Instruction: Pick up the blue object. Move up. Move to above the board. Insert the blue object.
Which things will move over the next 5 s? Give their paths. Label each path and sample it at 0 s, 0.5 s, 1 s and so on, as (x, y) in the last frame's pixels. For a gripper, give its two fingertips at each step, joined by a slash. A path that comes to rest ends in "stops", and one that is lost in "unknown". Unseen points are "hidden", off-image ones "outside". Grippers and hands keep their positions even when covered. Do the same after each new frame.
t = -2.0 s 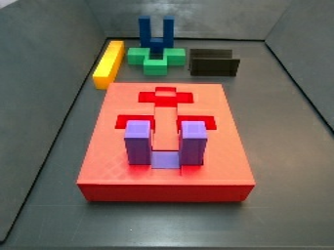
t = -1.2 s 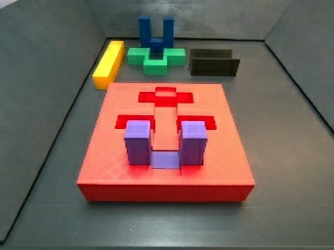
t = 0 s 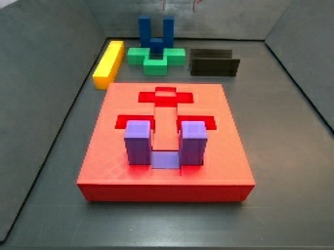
blue U-shaped block: (157, 35) (157, 35) (157, 35) (157, 35) (157, 35) (157, 34) (156, 34) (153, 33) (152, 8) hidden hidden
gripper: (194, 9)/(164, 7) (187, 17)/(158, 14) (185, 22)/(157, 20) (183, 31)/(156, 28) (175, 32)/(163, 31) (175, 33)/(163, 31) (174, 32)/(161, 31) (172, 30)/(160, 29) (173, 7)/(160, 6) outside outside

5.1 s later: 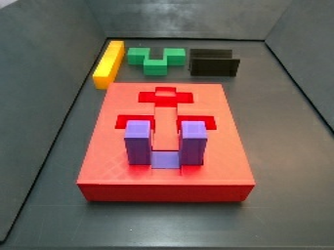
blue U-shaped block: hidden hidden hidden hidden (134, 3) (151, 5) (168, 17) (177, 36) (177, 52) (181, 61) (175, 69)
gripper: outside outside outside outside outside outside outside (212, 26)/(188, 27) (211, 47)/(188, 48) (217, 56)/(195, 57) (206, 63)/(184, 63)

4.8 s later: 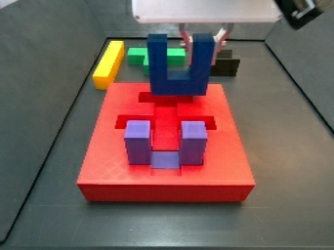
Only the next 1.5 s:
blue U-shaped block: (180, 67) (169, 72) (166, 75) (166, 82)
gripper: (211, 61)/(189, 61) (199, 67)/(178, 66) (196, 70)/(175, 70) (196, 77)/(175, 77)

